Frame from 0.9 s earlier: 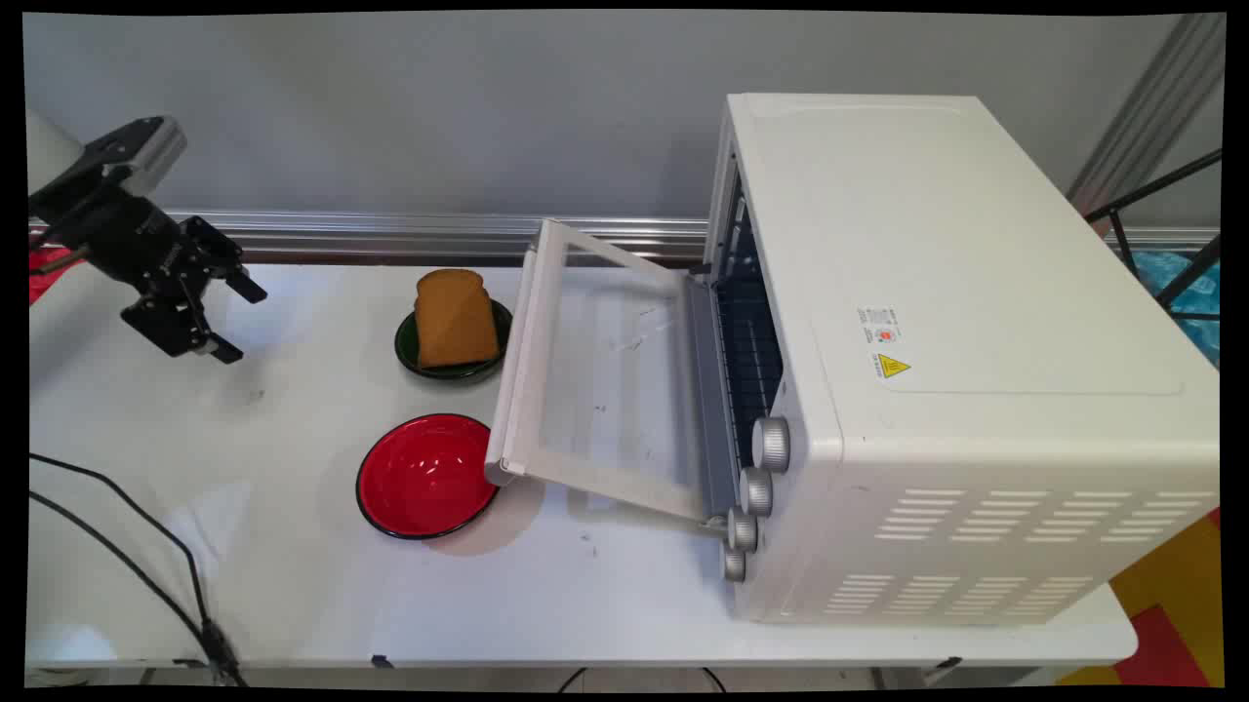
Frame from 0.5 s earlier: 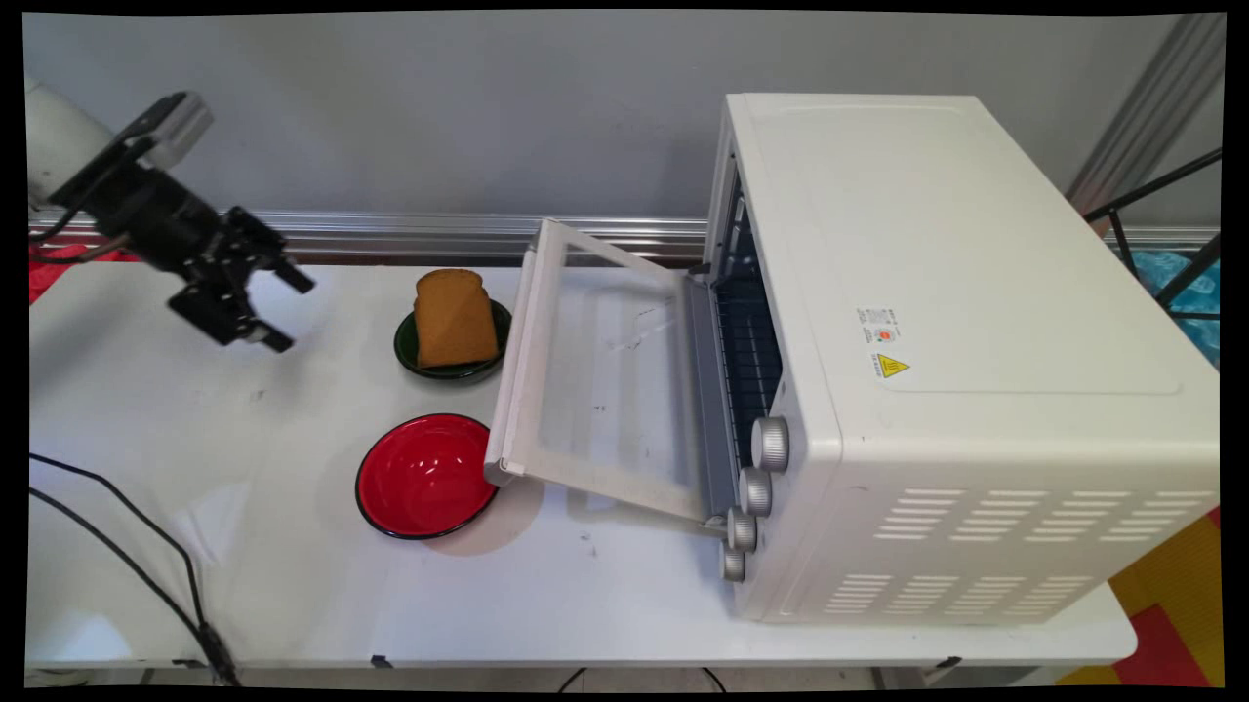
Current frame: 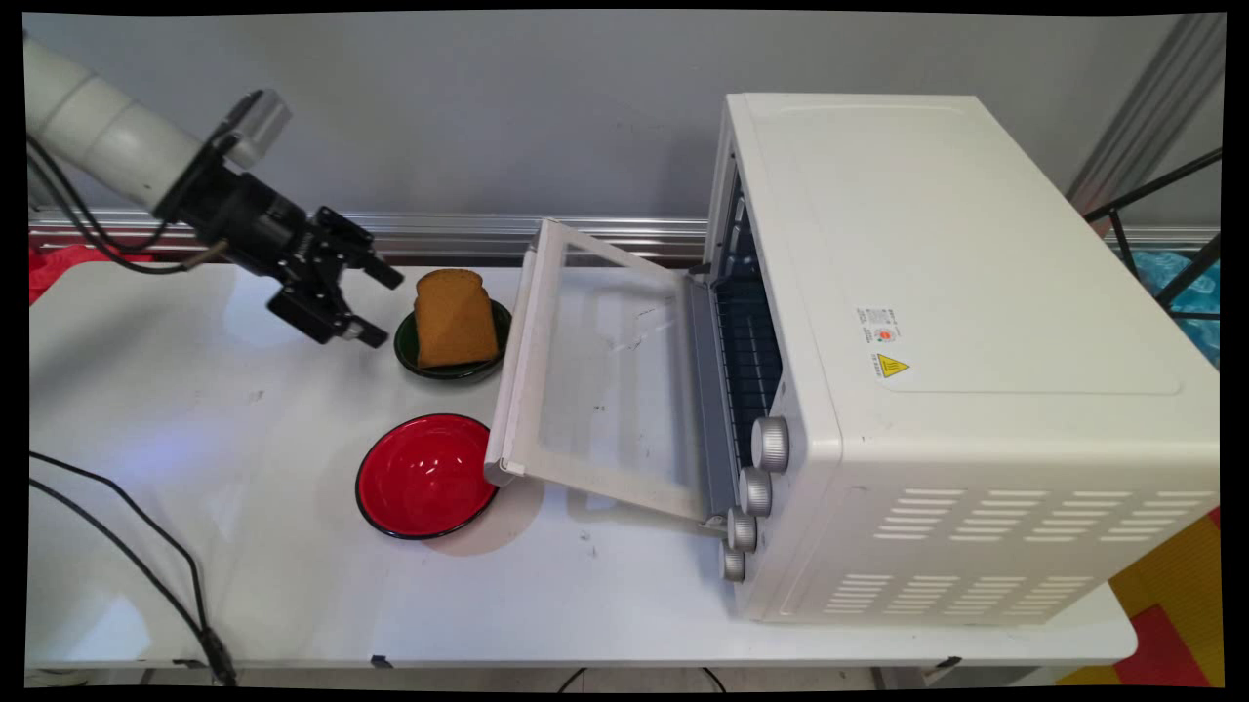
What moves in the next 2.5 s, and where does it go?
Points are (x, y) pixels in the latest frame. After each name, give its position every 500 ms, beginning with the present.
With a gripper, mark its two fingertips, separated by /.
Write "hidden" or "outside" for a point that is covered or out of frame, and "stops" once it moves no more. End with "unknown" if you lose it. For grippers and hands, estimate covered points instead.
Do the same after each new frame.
white oven door with glass window: (597, 371) (597, 371) (597, 371) (597, 370) (601, 366) (613, 349)
black robot gripper: (398, 281)/(381, 339) (437, 320)/(432, 342) (468, 349)/(465, 355) (499, 370)/(495, 378) (520, 359)/(516, 367) (543, 335)/(539, 343)

